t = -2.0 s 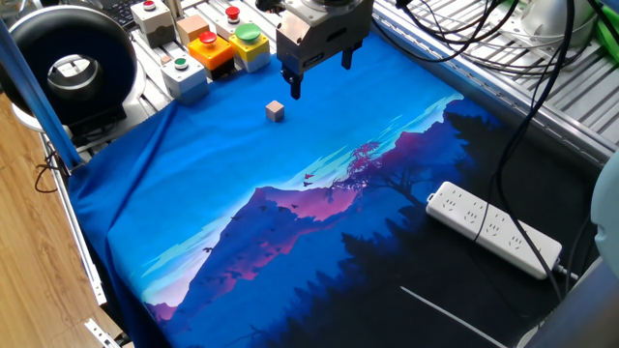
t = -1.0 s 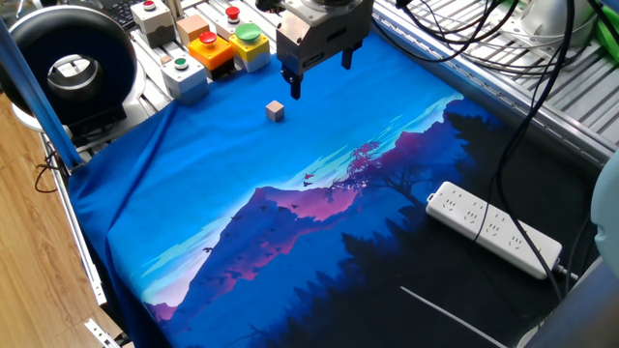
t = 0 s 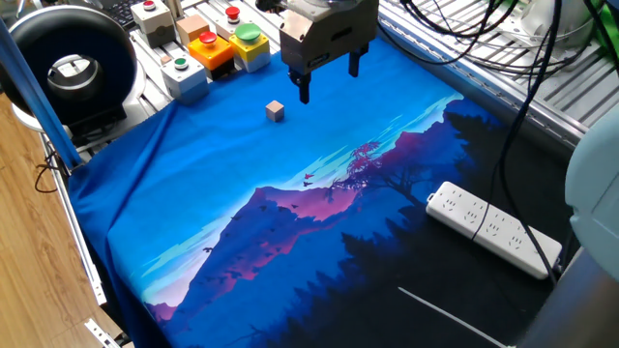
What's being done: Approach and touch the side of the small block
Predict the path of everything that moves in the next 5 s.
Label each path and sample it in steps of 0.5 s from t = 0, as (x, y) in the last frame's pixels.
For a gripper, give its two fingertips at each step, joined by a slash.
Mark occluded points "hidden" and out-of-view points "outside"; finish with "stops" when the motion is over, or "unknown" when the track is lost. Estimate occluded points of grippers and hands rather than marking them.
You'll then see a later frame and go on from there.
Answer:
gripper: (330, 89)/(333, 87) (321, 69)/(323, 67) (318, 62)/(321, 60) (312, 66)/(316, 64) (310, 75)/(314, 73) (303, 79)/(306, 78) (302, 80)/(305, 78) (303, 80)/(307, 79) (305, 81)/(308, 79) (289, 86)/(293, 84) (271, 93)/(274, 91)

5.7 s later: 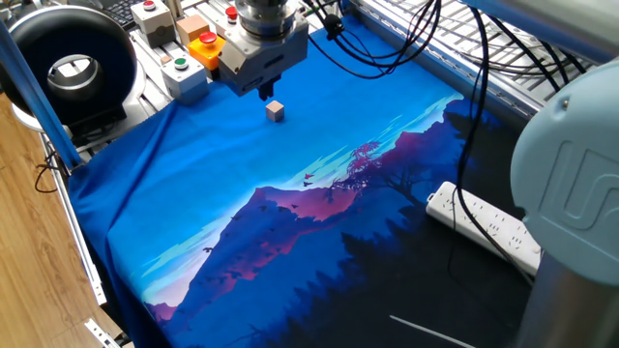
gripper: (266, 96)/(269, 94) (264, 97)/(267, 96) (272, 105)/(275, 103) (278, 111)/(281, 109) (274, 112)/(278, 111) (265, 108)/(268, 106) (258, 113)/(261, 112) (262, 123)/(264, 121) (261, 123)/(264, 122) (254, 120)/(257, 119) (255, 116)/(257, 114)

